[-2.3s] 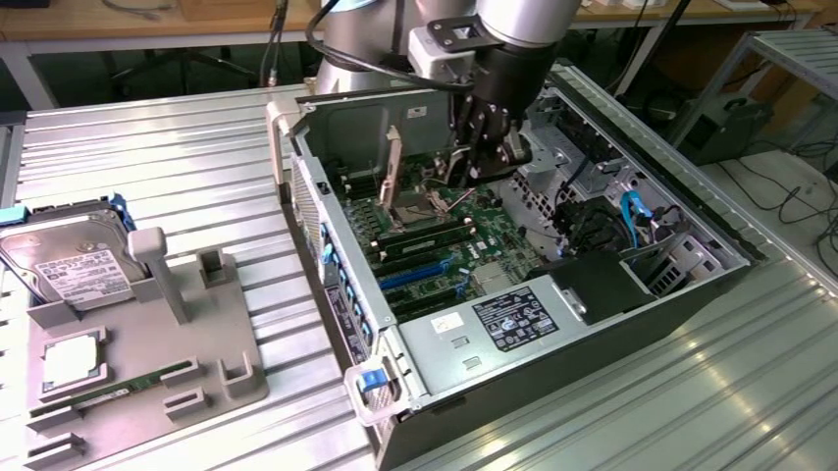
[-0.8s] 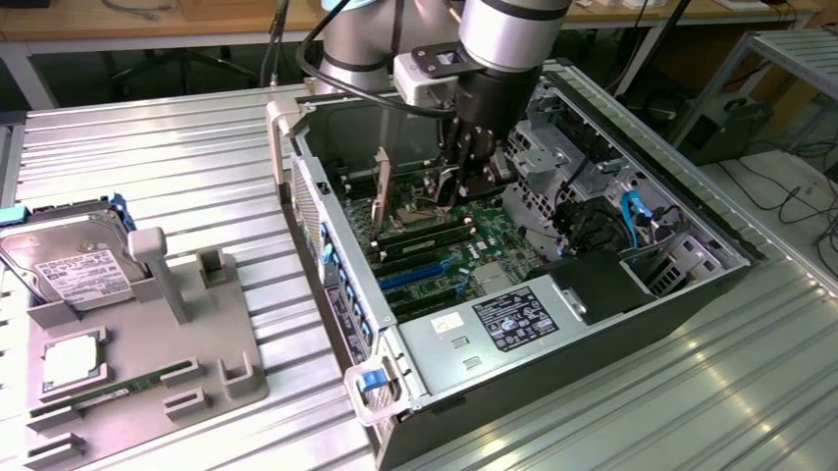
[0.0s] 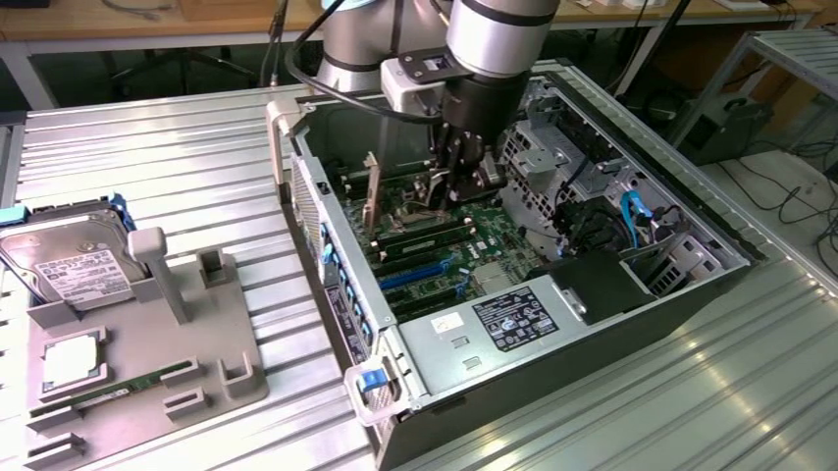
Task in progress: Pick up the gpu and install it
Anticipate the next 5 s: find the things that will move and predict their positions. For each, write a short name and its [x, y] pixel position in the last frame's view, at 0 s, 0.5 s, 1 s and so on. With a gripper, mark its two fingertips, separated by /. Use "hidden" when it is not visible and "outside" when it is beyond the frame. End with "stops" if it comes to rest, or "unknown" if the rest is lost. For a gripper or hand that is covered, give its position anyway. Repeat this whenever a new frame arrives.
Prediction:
graphics card with metal bracket: [429, 201] [430, 206] [431, 211] [430, 214] [429, 217] [429, 220] [427, 224] [424, 229] [423, 233] stops
gripper: [443, 193]/[450, 205] [442, 198]/[449, 210] [443, 201]/[449, 213] [443, 202]/[450, 214] [443, 205]/[450, 217] [442, 208]/[449, 220] [440, 214]/[446, 226] [435, 219]/[442, 231] [435, 222]/[442, 234] stops

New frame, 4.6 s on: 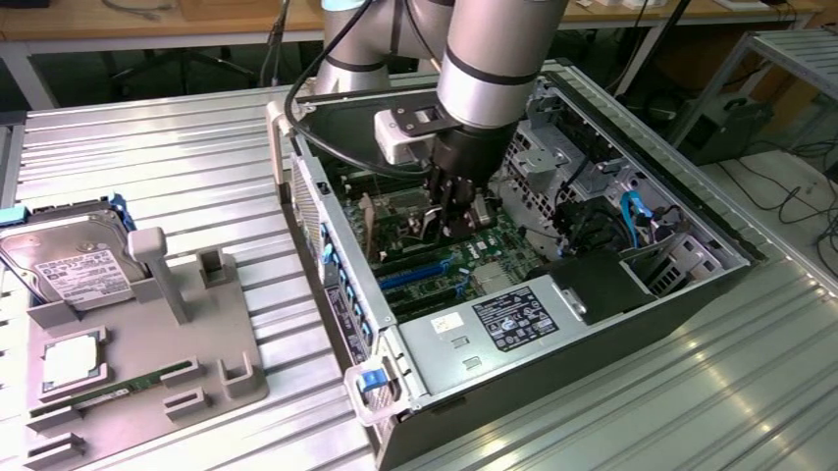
graphics card with metal bracket: [424, 235] [423, 238] [422, 241] [422, 245] [420, 250] [417, 257] [415, 260] stops
gripper: [436, 227]/[443, 239] [436, 229]/[442, 241] [434, 233]/[440, 245] [434, 237]/[440, 249] [433, 241]/[439, 253] [426, 251]/[432, 263] [422, 257]/[428, 269] stops

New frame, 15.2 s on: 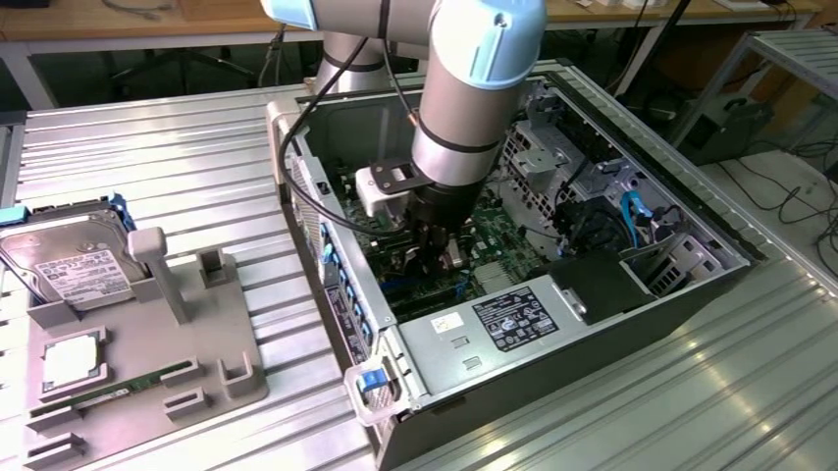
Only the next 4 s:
gripper: [417, 262]/[423, 273] [416, 263]/[422, 274] [415, 267]/[421, 278] [415, 267]/[421, 279] [415, 267]/[421, 279] [415, 263]/[423, 279] [418, 252]/[426, 268] [421, 240]/[429, 257] [423, 232]/[432, 248]

